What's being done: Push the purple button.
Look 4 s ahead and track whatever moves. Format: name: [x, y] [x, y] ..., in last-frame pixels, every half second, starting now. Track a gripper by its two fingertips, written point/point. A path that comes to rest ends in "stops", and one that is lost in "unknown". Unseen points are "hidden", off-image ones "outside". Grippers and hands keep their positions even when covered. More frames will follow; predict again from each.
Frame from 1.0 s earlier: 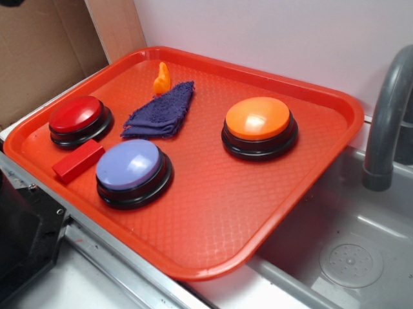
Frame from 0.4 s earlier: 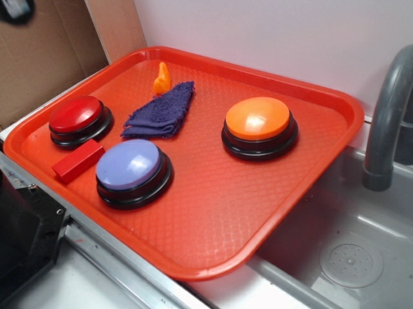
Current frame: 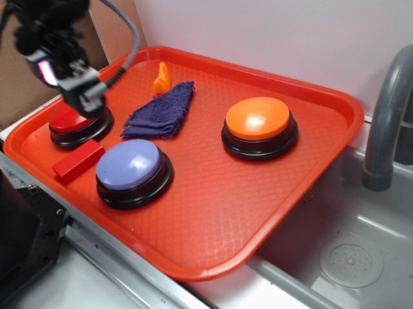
robot's right gripper: [68, 93]/[98, 115] [101, 110]/[125, 135] [132, 143]/[154, 174] [128, 149]/[149, 178] [107, 137]/[128, 168] [93, 115]/[117, 143] [84, 106]/[109, 133] [84, 93]/[110, 117] [78, 84]/[105, 102]

